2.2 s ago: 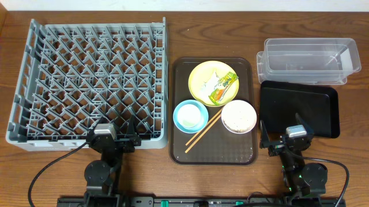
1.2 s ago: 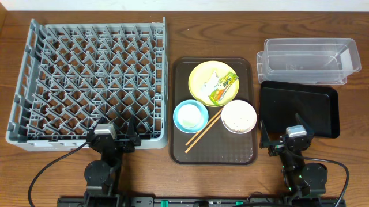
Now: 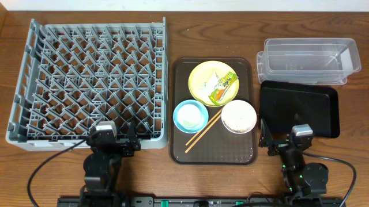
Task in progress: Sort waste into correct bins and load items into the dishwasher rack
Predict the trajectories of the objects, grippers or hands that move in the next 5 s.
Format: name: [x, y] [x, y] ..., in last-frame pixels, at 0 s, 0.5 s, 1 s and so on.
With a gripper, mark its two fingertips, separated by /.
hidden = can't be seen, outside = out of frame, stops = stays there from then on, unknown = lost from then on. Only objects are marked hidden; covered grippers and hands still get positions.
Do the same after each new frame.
crumpled white napkin: [210, 84] [210, 84] [210, 84] [210, 84] hidden hidden [237, 59] [275, 38] hidden [285, 71] [285, 71]
robot's right gripper: [263, 120]/[293, 116] [267, 102]/[299, 98] [260, 84]/[290, 80] [230, 66]/[246, 63] [201, 82]/[213, 81] [205, 88]/[206, 88] [234, 55]/[234, 55] [278, 40]/[293, 48] [230, 68]/[247, 71] [216, 84]/[234, 87] [219, 86]/[222, 87]

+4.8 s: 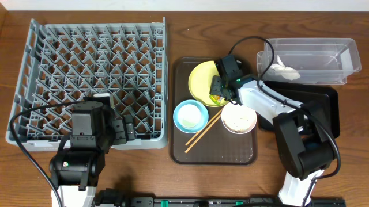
green snack wrapper: [223, 87] [244, 66] [277, 46] [282, 60] [284, 60] stops
pinkish white bowl: [239, 117] [239, 117] [239, 117] [239, 117] [239, 117] [239, 117] hidden [243, 115] [260, 107] [275, 101] [281, 102]
rice food scraps: [239, 117] [239, 117] [239, 117] [239, 117] [239, 117] [239, 117] hidden hidden hidden [279, 108] [287, 111]
robot's right gripper: [215, 86]/[229, 90] [230, 70]/[231, 70] [287, 32]/[297, 41] [275, 42]/[291, 49] [235, 92]/[251, 90] [221, 120]/[230, 117] [224, 128]/[228, 127] [224, 121]/[224, 121] [238, 99]/[238, 99] [273, 93]/[273, 93] [283, 93]/[283, 93]

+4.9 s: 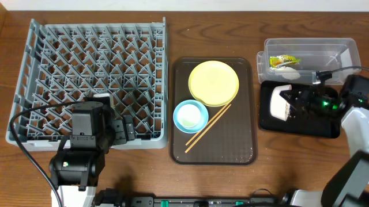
pinkish white bowl: [281, 102] [284, 102] [285, 100] [286, 98] [288, 95] [289, 94] [291, 93] [280, 86] [257, 85] [229, 84] [222, 81]
rice food scraps: [287, 110] [291, 116] [294, 116] [298, 117] [301, 117] [303, 116] stops
robot's right gripper: [282, 93]/[282, 93] [290, 93]/[290, 93] [316, 94]/[316, 94] [325, 94]/[325, 94] [297, 87]/[297, 87] [299, 86]/[299, 86] [300, 85]/[300, 85] [293, 81]/[293, 81] [253, 79]/[253, 79] [220, 88]/[220, 88] [209, 85]/[209, 85]

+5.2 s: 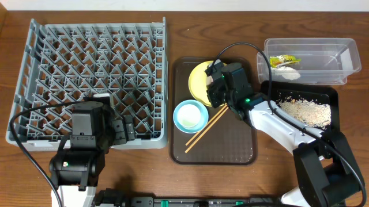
white cup: [190, 116] [190, 116] [190, 119] [195, 105] [201, 88] [198, 86] [194, 86] [194, 85] [193, 84] [191, 79] [168, 65]
robot's left gripper: [101, 122]/[130, 119] [101, 122]/[130, 119] [101, 122]/[130, 119] [101, 122]/[130, 119] [125, 107]/[150, 104] [174, 87]/[182, 84] [195, 92]/[199, 88] [200, 91]/[203, 88] [199, 88]/[204, 84] [198, 83]/[203, 81] [173, 68]/[178, 66]
robot's right gripper: [207, 87]/[211, 85] [199, 94]/[209, 88] [193, 114]/[200, 110] [199, 109]/[199, 109] [225, 74]/[225, 74] [206, 81]/[206, 81] [202, 80]/[202, 80] [201, 82]/[201, 82] [201, 82]/[201, 82] [201, 82]/[202, 82] [205, 93]/[207, 93]

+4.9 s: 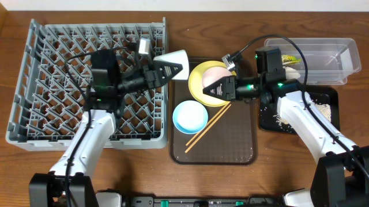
white cup: [172, 66] [142, 65] [116, 90] [108, 106] [116, 110] [118, 111] hidden [118, 110] stops
light blue bowl: [190, 117] [190, 117] [190, 117] [190, 117] [190, 117] [190, 117] [190, 117] [190, 117] [190, 117] [192, 117] [177, 92]
robot's left gripper: [176, 68]/[182, 67] [144, 69]/[152, 65] [110, 97]/[126, 90] [100, 112]/[117, 104] [105, 117]/[126, 108] [99, 114]/[126, 103] [129, 101]/[158, 99] [188, 102]/[214, 114] [197, 113]/[216, 124] [206, 124]/[212, 128] [211, 119]/[211, 119]
robot's right gripper: [203, 91]/[205, 91] [213, 99]/[217, 100] [230, 99]/[234, 99] [234, 98]/[238, 98] [234, 98]/[239, 98] [233, 99]/[240, 99] [258, 99]/[271, 101] [272, 96]/[292, 100] stops

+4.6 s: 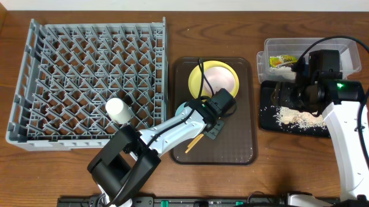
light blue bowl: [192, 117] [174, 86] [155, 55] [148, 22] [147, 20] [142, 34] [137, 40] [135, 51] [134, 57] [134, 57] hidden
robot's left gripper: [207, 125]/[210, 127] [210, 112]/[210, 113] [168, 60]/[169, 60] [150, 2]/[151, 2] [146, 15]/[146, 15] [137, 26]/[137, 25] [135, 33]/[136, 31] [124, 41]/[124, 33] [121, 60]/[126, 46] [105, 55]/[121, 43] [162, 67]/[187, 70]

